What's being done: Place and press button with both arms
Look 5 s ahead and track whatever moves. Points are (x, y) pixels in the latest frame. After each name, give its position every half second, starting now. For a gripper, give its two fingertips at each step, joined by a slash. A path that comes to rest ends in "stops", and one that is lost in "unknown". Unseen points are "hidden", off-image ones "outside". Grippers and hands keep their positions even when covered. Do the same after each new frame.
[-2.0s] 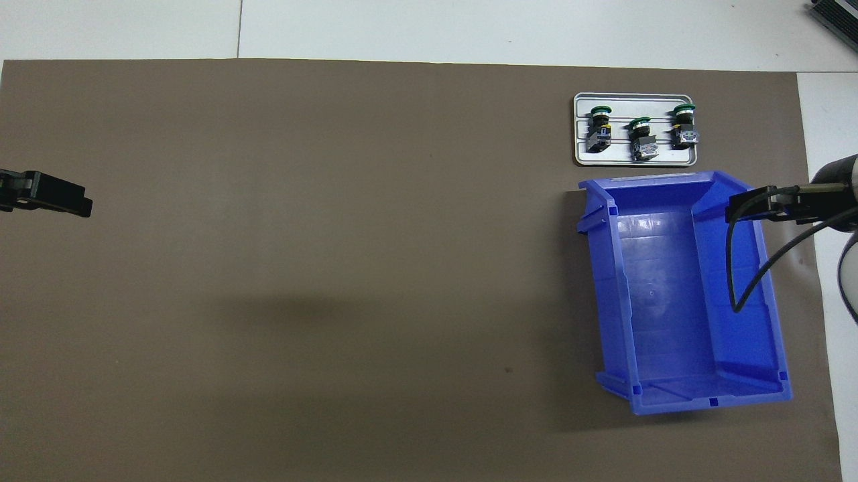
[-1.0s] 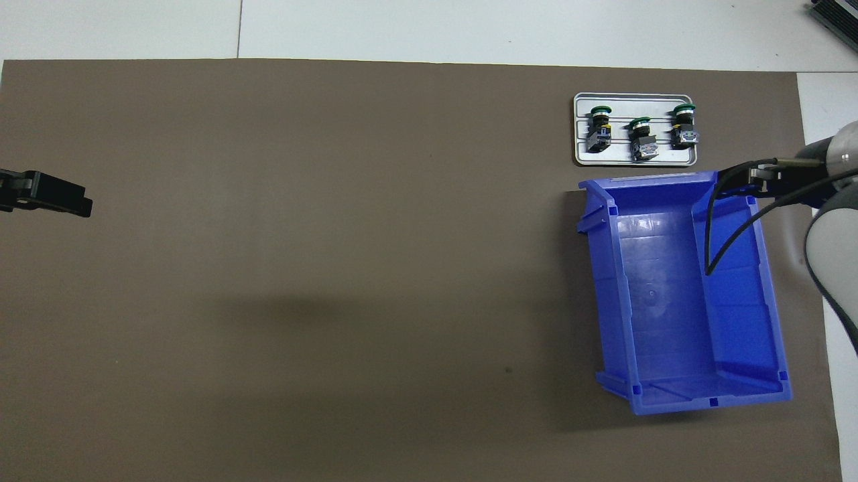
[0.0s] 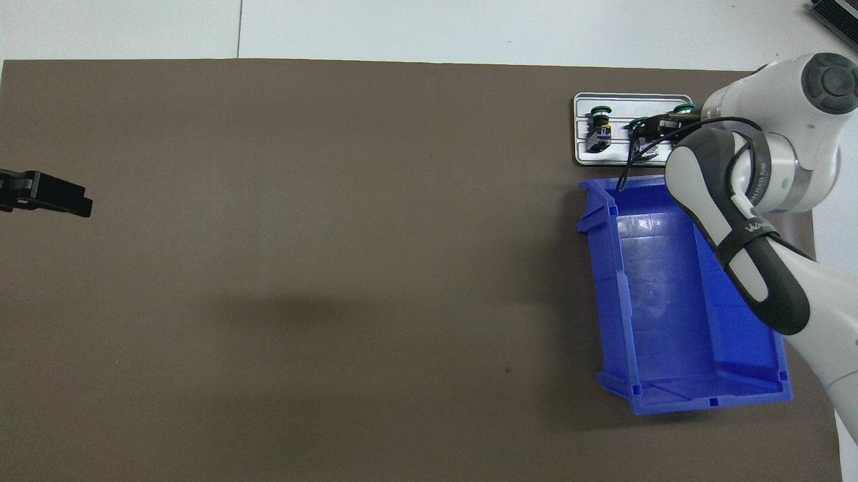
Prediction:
robot's right gripper: (685, 140)/(646, 135) (673, 138)/(636, 134) (663, 137)/(627, 135) (660, 138)/(625, 136) (650, 144)/(627, 142) (656, 143)/(636, 142) (646, 135)/(624, 128) (522, 160)/(505, 143) (423, 204)/(416, 184) (407, 217)/(403, 197) (433, 205)/(428, 166)

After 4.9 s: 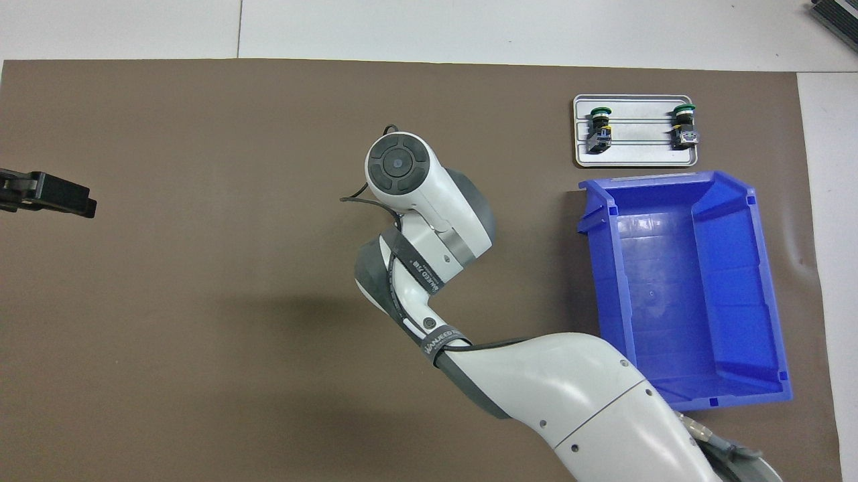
green push button: hidden (413, 204) (413, 204) (413, 204) (413, 204) (413, 204) (413, 204) (413, 204) (413, 204) (408, 202) (371, 198)
robot's left gripper: (85, 207)/(11, 202) (97, 203)/(29, 179) (165, 193)/(118, 149) (270, 176)/(238, 128) (358, 184)/(332, 140) (401, 196)/(376, 158) (425, 204)/(402, 170) (424, 201)/(402, 169) (425, 203)/(406, 175) (422, 193)/(413, 180) (389, 184)/(379, 170)
robot's right gripper: (427, 210)/(421, 172) (523, 171)/(507, 134) (682, 161)/(646, 137) (755, 205)/(711, 196) (763, 240)/(699, 238) (774, 226)/(709, 224) stops

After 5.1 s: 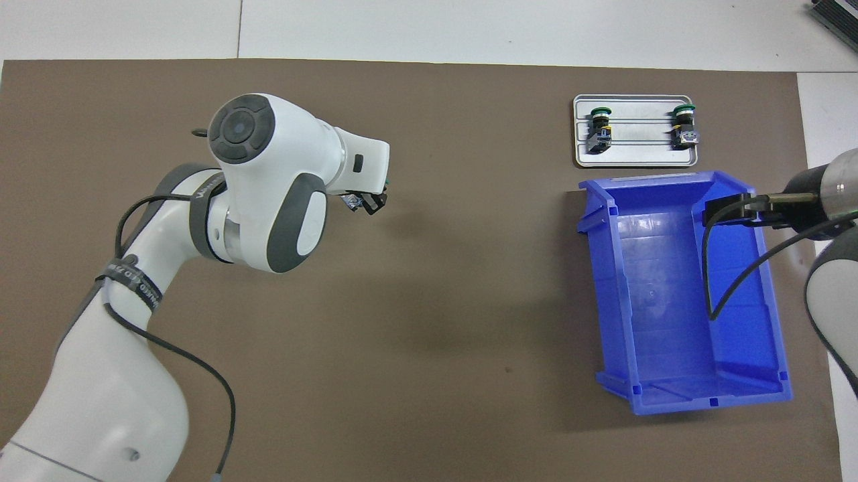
green push button: (363, 197) (338, 199) (320, 196) (325, 198) (345, 222) (367, 240) (366, 251) (361, 252) stops
robot's left gripper: (376, 187)/(366, 173) (326, 197)/(318, 184) (326, 195)/(318, 182) (339, 202)/(330, 188) (357, 224)/(348, 210) (377, 241)/(367, 227) (373, 253)/(363, 239) (370, 262)/(360, 249) (364, 265)/(346, 241) (339, 274)/(323, 247) (310, 279)/(297, 251)

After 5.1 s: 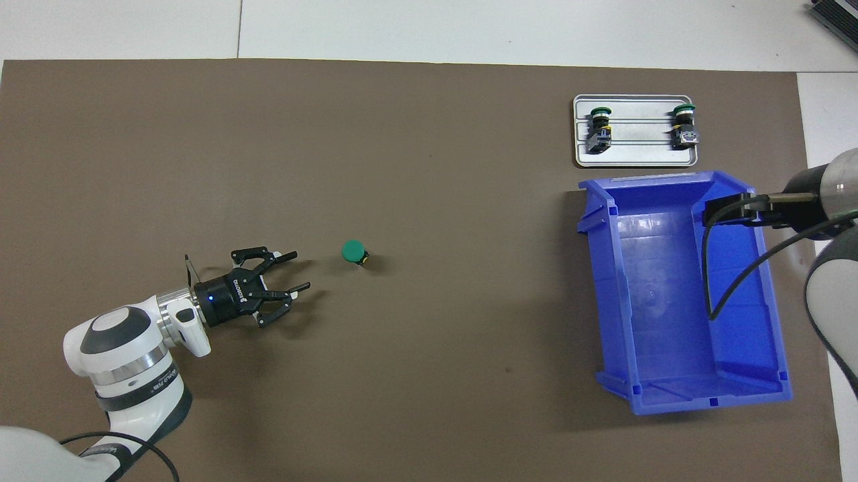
robot's left gripper: (306, 280)/(294, 252) (281, 271)/(270, 243) (260, 264)/(249, 239) (251, 253)/(237, 230) (274, 231)/(253, 213) (306, 217)/(302, 215) (331, 233)/(331, 233) (352, 241)/(351, 241) (350, 241)/(350, 240) (321, 241)/(299, 231) (233, 225)/(176, 212)
robot's right gripper: (773, 220)/(707, 219) (773, 220)/(707, 219) (773, 220)/(707, 219) (773, 220)/(707, 219) (773, 220)/(707, 219) (773, 220)/(707, 219) (773, 220)/(707, 219) (773, 220)/(707, 219) (773, 220)/(707, 219) (773, 220)/(707, 219) (756, 229)/(690, 230)

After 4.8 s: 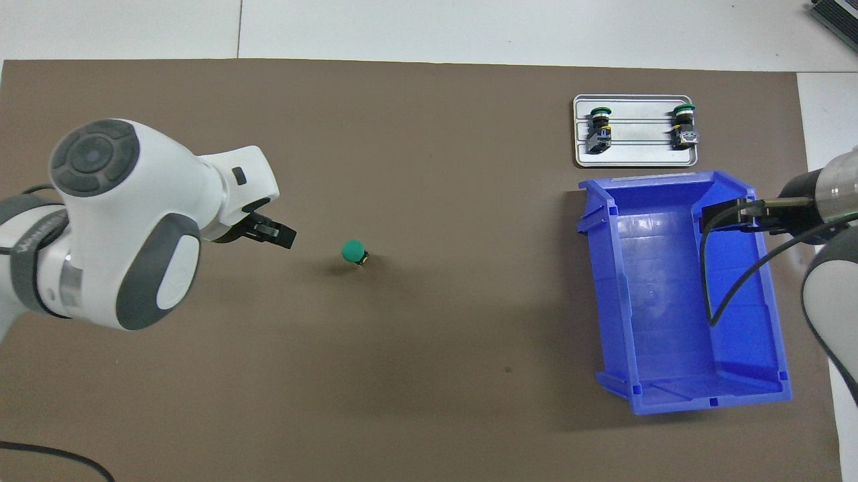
robot's left gripper: (282, 235)/(236, 220) (165, 223)/(103, 217) (85, 202)/(12, 198) (82, 197)/(6, 191) (90, 219)/(17, 214) (90, 225)/(16, 219) (86, 225)/(12, 219) (81, 224)/(6, 219) stops
robot's right gripper: (770, 226)/(704, 225) (732, 228)/(665, 233) (652, 239)/(585, 245) (493, 254)/(433, 255) (405, 264)/(354, 263) (380, 250)/(337, 248) (373, 244)/(333, 242) (369, 243)/(337, 241) (364, 243)/(342, 241) (366, 241)/(344, 240) (386, 216)/(363, 214)

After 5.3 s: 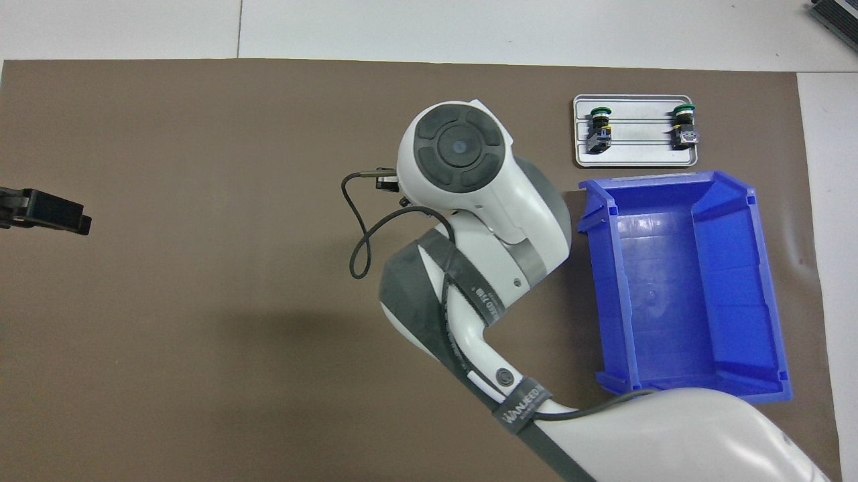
green push button: hidden (551, 171) (661, 188) (671, 213) (648, 217) (650, 223) (653, 229) (651, 230) (647, 231) stops
robot's right gripper: (436, 188)/(411, 186) (569, 154)/(542, 152) (675, 172)/(650, 175) (687, 196)/(665, 202) (667, 204)/(646, 208) (672, 216)/(652, 222) (667, 217)/(648, 223) (666, 216)/(648, 225) (663, 216)/(645, 225) (658, 216)/(640, 225) (662, 214)/(637, 227)

